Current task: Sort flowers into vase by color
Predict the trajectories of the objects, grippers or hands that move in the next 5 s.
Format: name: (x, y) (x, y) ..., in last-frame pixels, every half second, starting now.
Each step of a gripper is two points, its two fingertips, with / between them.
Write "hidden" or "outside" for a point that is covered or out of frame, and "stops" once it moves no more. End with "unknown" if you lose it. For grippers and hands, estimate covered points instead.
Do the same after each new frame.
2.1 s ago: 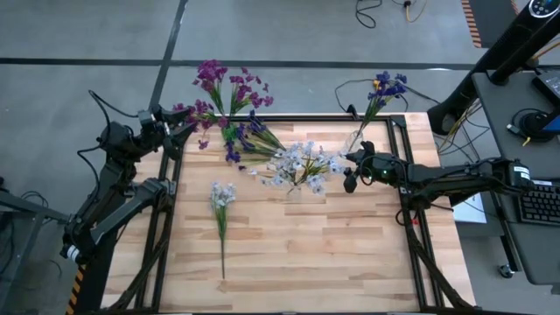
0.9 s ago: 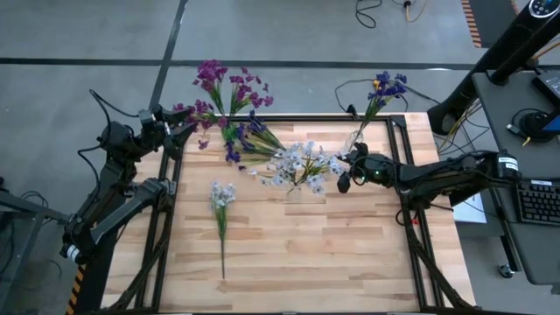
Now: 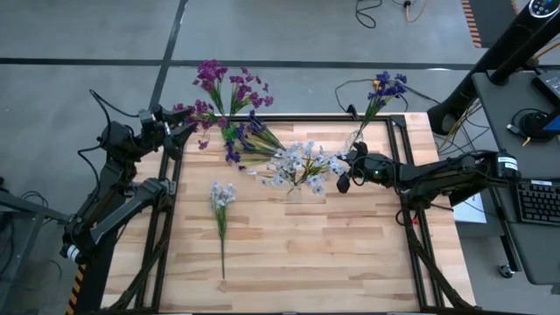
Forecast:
dark blue flower bunch: (270, 153) (270, 153) (270, 153) (270, 153) (270, 153) (271, 146) (270, 146) (279, 141) (282, 140) stops
robot's right gripper: (327, 164)/(332, 156) (327, 163)/(332, 155) (316, 164)/(322, 156) (310, 161)/(316, 153) (307, 160)/(310, 155) (308, 159)/(309, 159) (306, 160)/(306, 160) (315, 156)/(316, 156) (326, 164)/(326, 164) stops

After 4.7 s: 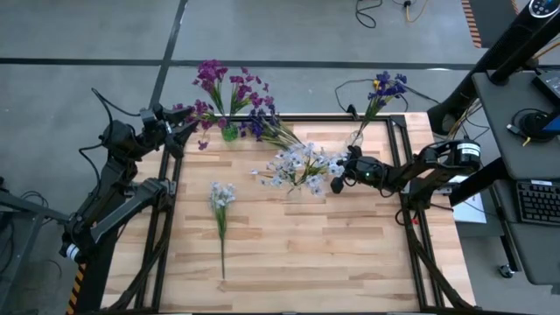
dark blue flower bunch: (283, 140) (283, 140) (283, 140) (295, 150) (308, 159) (314, 165) (313, 166) (313, 166) (313, 166) stops
robot's right gripper: (325, 162)/(325, 161) (325, 162)/(325, 162) (325, 161)/(325, 161) (332, 169)/(332, 169) (353, 177)/(353, 177) (359, 196)/(360, 196) (342, 191)/(347, 182) (328, 192)/(333, 180) (319, 188)/(324, 177) (317, 179)/(323, 169) (318, 178)/(319, 175)

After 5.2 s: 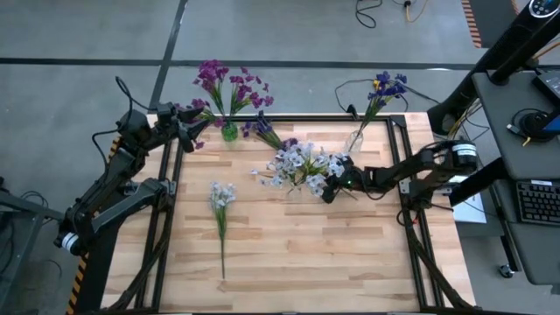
dark blue flower bunch: (308, 163) (318, 151) (330, 116) (338, 84) (338, 71) (345, 79) (319, 77) (312, 75) (305, 76) (304, 82) (306, 91)
robot's left gripper: (204, 110)/(210, 120) (204, 110)/(210, 120) (205, 110)/(208, 123) (193, 108)/(193, 127) (230, 116)/(228, 137) (262, 128)/(258, 151) (300, 135)/(294, 157) (319, 142)/(310, 164) (323, 137)/(317, 159) (322, 143)/(317, 159) (320, 152)/(320, 153)
robot's right gripper: (318, 175)/(318, 174) (328, 161)/(328, 161) (340, 138)/(340, 138) (351, 109)/(351, 108) (349, 105)/(349, 105) (351, 118)/(351, 118) (327, 118)/(327, 118) (317, 120)/(317, 119) (315, 119)/(315, 119) (311, 119)/(311, 119) (309, 123)/(309, 122)

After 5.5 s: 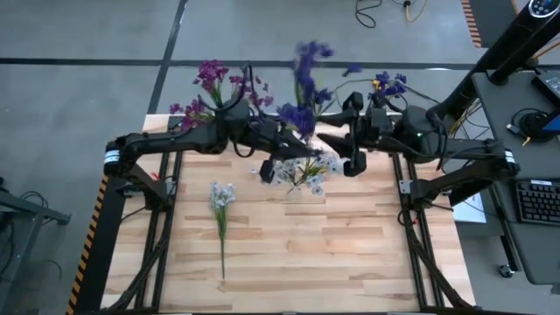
dark blue flower bunch: (309, 100) (315, 101) (322, 102) (330, 101) (341, 90) (353, 79) (364, 71) (371, 76) (379, 82) (383, 86) (380, 87)
robot's left gripper: (312, 154)/(312, 155) (306, 142)/(306, 142) (306, 141)/(306, 141) (306, 140)/(306, 141) (302, 134)/(302, 146) (267, 141)/(266, 159) (232, 157)/(233, 174) (235, 169)/(236, 186) (232, 167)/(234, 184) stops
robot's right gripper: (317, 133)/(317, 119) (307, 144)/(310, 127) (303, 137)/(307, 123) (305, 130)/(305, 129) (312, 126)/(312, 125) (334, 102)/(334, 101) (352, 100)/(352, 100) (356, 114)/(356, 114) (366, 108)/(366, 108) stops

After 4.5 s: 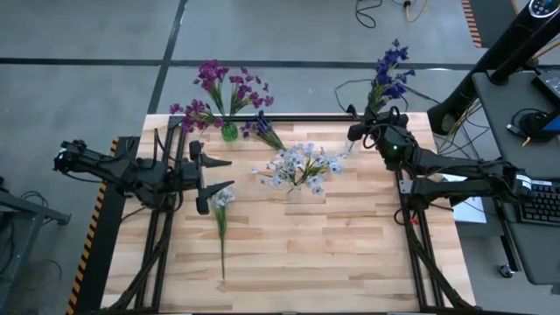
dark blue flower bunch: (383, 86) (380, 87) (378, 88) (376, 89) (367, 94) (364, 98) stops
robot's left gripper: (232, 165)/(234, 181) (232, 165)/(234, 181) (232, 165)/(234, 181) (232, 165)/(234, 181) (232, 165)/(234, 182) (232, 164)/(236, 179) (222, 174)/(228, 184) (212, 203)/(221, 210) (206, 228)/(219, 232) (213, 234)/(229, 240) (219, 238)/(230, 241)
robot's right gripper: (366, 107)/(367, 106) (364, 108)/(364, 108) (364, 110)/(364, 110) (363, 111)/(363, 111) (359, 112)/(367, 110) (355, 121)/(366, 118) (360, 127)/(371, 123) (359, 135)/(369, 130) (355, 146)/(364, 140) (357, 152)/(366, 145) (367, 152)/(376, 145)

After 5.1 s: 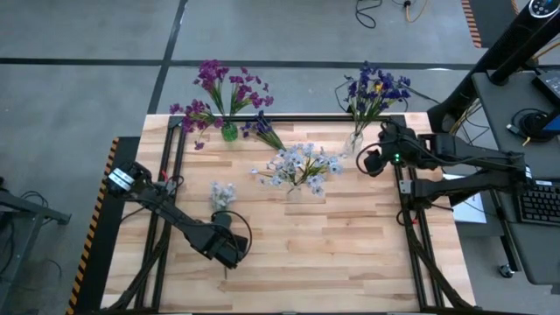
pale blue flower bunch: (223, 219) (230, 218) (235, 212) (240, 213) (252, 254) (261, 272) (246, 251) (244, 268) (250, 240) (254, 239) (262, 237)
robot's left gripper: (220, 238)/(229, 241) (222, 240)/(223, 241) (224, 238)/(224, 238) (229, 231)/(229, 231) (237, 251)/(237, 251) (250, 259)/(250, 259) (254, 234)/(254, 234) (253, 248)/(253, 248) (257, 231)/(257, 231) (262, 229)/(262, 229) (274, 227)/(274, 227)
robot's right gripper: (368, 152)/(377, 145) (368, 152)/(377, 145) (367, 156)/(376, 149) (353, 171)/(360, 162) (348, 174)/(353, 163) (341, 191)/(342, 176) (322, 220)/(322, 202) (294, 243)/(294, 225) (271, 242)/(274, 225) (263, 236)/(265, 215) (261, 234)/(263, 215)

